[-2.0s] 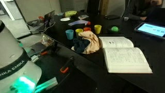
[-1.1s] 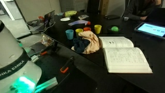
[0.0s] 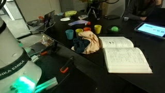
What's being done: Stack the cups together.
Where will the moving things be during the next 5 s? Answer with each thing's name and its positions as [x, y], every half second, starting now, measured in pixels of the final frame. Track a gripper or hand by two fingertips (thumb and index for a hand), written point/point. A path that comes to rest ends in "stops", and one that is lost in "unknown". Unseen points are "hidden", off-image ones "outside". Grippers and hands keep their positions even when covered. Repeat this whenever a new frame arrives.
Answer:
orange cup: [87, 32] [87, 32] [87, 32] [87, 32] [87, 32] [87, 32] [87, 30] [86, 27] [82, 25] [79, 24] [78, 27]
gripper: [97, 23]/[89, 20] [94, 27]/[87, 24] [93, 28]/[86, 26] [94, 29]/[87, 28] [93, 32]/[88, 31] [91, 33]/[89, 32] [91, 32]/[90, 31] [91, 25]/[90, 25] [85, 22]/[84, 22] [82, 25]/[81, 24] [82, 27]/[81, 27]

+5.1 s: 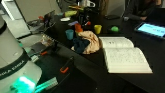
orange cup: [78, 28] [79, 32] [79, 32] [79, 32] [79, 32] [79, 32] [79, 32] [79, 32] [79, 32] [79, 32] [81, 31]
blue cup: [70, 34] [70, 34] [70, 34] [70, 34] [70, 34] [70, 34] [70, 34] [69, 34] [68, 34] [67, 31] [72, 26]
gripper: [82, 28]/[81, 28] [84, 30]/[80, 29] [84, 29]/[77, 26] [75, 27]/[68, 24] [68, 27]/[60, 24] [69, 30]/[61, 28] [69, 33]/[62, 31] [67, 34]/[64, 34] [66, 34]/[66, 34] [63, 31]/[63, 30] [70, 25]/[69, 24]

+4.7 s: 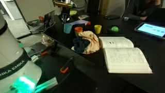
orange cup: [79, 32] [83, 31] stops
blue cup: [68, 28] [76, 24] [79, 23] [81, 22] [82, 26] [83, 29] stops
yellow cup: [79, 33] [83, 33] stops
hand of seated person on the left: [145, 18]/[146, 19] [145, 18]/[146, 19] [145, 18]/[146, 19] [145, 18]/[146, 19] [145, 18]/[146, 19] [145, 18]/[146, 19] [142, 15]/[142, 17] [112, 15]/[110, 16] [90, 16]/[87, 15] [94, 12]/[91, 12] [107, 8]/[105, 8]
hand of seated person on the right: [156, 1]/[154, 0] [156, 1]/[154, 0] [156, 1]/[154, 0] [156, 1]/[154, 0] [156, 1]/[154, 0] [155, 1]/[153, 0] [149, 2]/[147, 2] [135, 11]/[133, 12] [127, 17]/[125, 18] [127, 17]/[125, 18] [128, 16]/[126, 17]
operator's hand: outside outside outside outside outside outside [8, 7]/[11, 11] [17, 11]/[19, 14] [19, 13]/[21, 17] [13, 14]/[14, 17] [1, 11]/[2, 13]
gripper: [65, 27]/[64, 27] [73, 23]/[73, 23] [76, 21]/[76, 21] [78, 21]/[78, 21] [81, 25]/[80, 25] [84, 25]/[79, 25] [91, 20]/[83, 21] [98, 24]/[90, 24] [102, 26]/[94, 27] [101, 29]/[97, 30] [98, 28]/[98, 28]

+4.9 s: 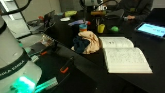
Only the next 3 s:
yellow cup: [101, 28] [97, 21] [90, 18] [85, 21] [84, 23] [83, 25] [83, 27]
clear snack bag: hidden [129, 14] [132, 15] stops
hand of seated person on the left: [104, 8]/[102, 7] [126, 9]/[125, 10] [134, 10]/[132, 11] [134, 11]/[133, 13] [133, 12]/[131, 13] stops
hand of seated person on the right: [127, 17]/[125, 18] [133, 9]/[131, 9] [136, 10]/[134, 11] [135, 11]/[134, 12] stops
gripper: [98, 28]/[98, 28] [95, 21]/[94, 21] [88, 16]/[88, 16] [82, 20]/[81, 20] [81, 21]/[80, 21] [83, 22]/[79, 22] [87, 19]/[79, 17]

